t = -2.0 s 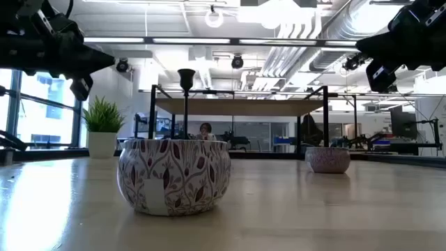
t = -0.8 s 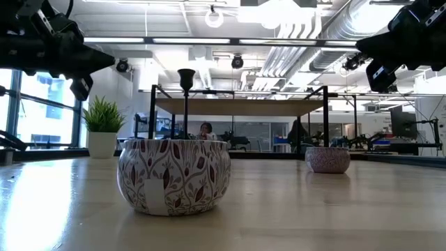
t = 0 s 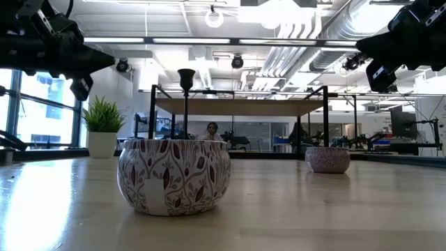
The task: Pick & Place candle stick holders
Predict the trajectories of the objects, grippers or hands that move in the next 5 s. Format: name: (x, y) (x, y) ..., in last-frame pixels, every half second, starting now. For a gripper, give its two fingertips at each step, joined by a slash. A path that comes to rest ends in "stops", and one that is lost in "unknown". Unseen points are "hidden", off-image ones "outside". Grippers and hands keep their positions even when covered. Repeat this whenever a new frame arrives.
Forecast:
robot's left gripper: (113, 67)/(113, 67) (117, 68)/(117, 68) (117, 66)/(117, 66) (115, 35)/(115, 35) outside outside outside outside outside outside outside
robot's right gripper: (357, 45)/(356, 45) (357, 45)/(356, 45) (356, 45)/(356, 46) (348, 34)/(348, 34) (349, 25)/(349, 26) outside/(355, 7) outside outside outside outside outside

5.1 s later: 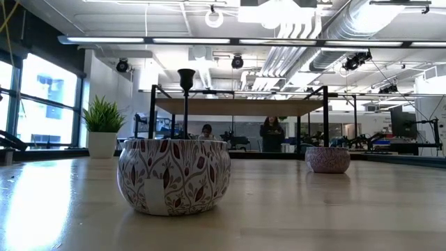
robot's right gripper: outside outside outside/(307, 0) outside/(308, 3) outside/(310, 1) (311, 6)/(311, 29) (304, 29)/(317, 45) (321, 40)/(336, 55) (315, 72)/(333, 80) (300, 84)/(320, 92) (309, 97)/(329, 103)

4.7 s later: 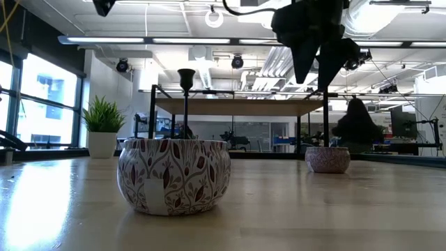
small pink patterned candle holder bowl: (328, 160) (328, 160) (328, 160) (328, 160) (328, 160) (328, 160) (328, 160) (329, 160) (331, 160) (334, 160) (336, 161)
robot's right gripper: (300, 84)/(320, 92) (311, 108)/(331, 113) (308, 126)/(329, 132) (302, 133)/(324, 140) (304, 134)/(324, 140) (306, 143)/(325, 146) (308, 147)/(327, 150) (311, 158)/(329, 160) (313, 166)/(332, 167) (318, 167)/(337, 168) (321, 167)/(338, 168)

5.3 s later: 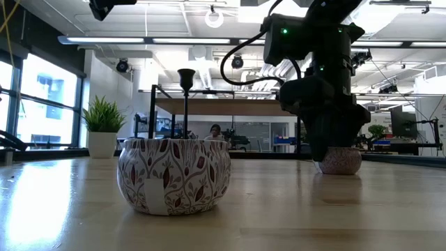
small pink patterned candle holder bowl: (337, 161) (344, 161) (350, 128) (327, 74) (303, 40) (301, 47) (299, 53) (295, 63) (291, 74) (286, 84) (287, 95)
robot's left gripper: (138, 2)/outside (138, 2)/outside (138, 2)/outside (138, 2)/outside (138, 2)/outside (138, 3)/outside (144, 15)/(144, 0) (159, 33)/(160, 19) (162, 25)/(162, 12) (162, 23)/(161, 9) (161, 22)/(161, 8)
robot's right gripper: (322, 167)/(339, 169) (328, 165)/(344, 167) (334, 128)/(350, 137) (307, 70)/(322, 89) (291, 8)/(303, 26) (304, 14)/(315, 27) (290, 47)/(299, 57) (284, 56)/(293, 64) (272, 75)/(282, 82) (276, 81)/(287, 88) (277, 93)/(288, 98)

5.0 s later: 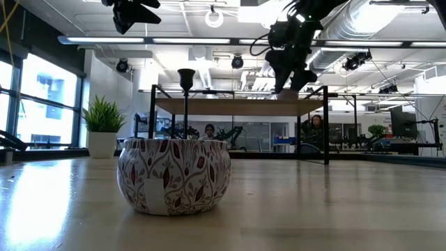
robot's right gripper: (277, 93)/(288, 98) (280, 95)/(291, 99) (281, 95)/(292, 99) (282, 100)/(294, 104) (277, 99)/(289, 103) stops

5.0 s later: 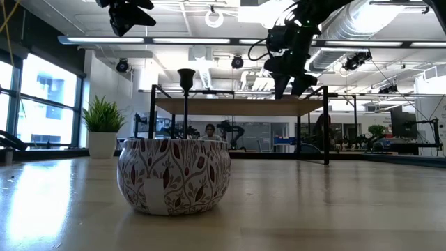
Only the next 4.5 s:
robot's right gripper: (277, 100)/(290, 103) (277, 100)/(290, 103) (277, 99)/(290, 103) (273, 98)/(286, 102) (259, 89)/(272, 98) (246, 68)/(254, 85) (233, 51)/(242, 72) (234, 63)/(246, 80) outside outside

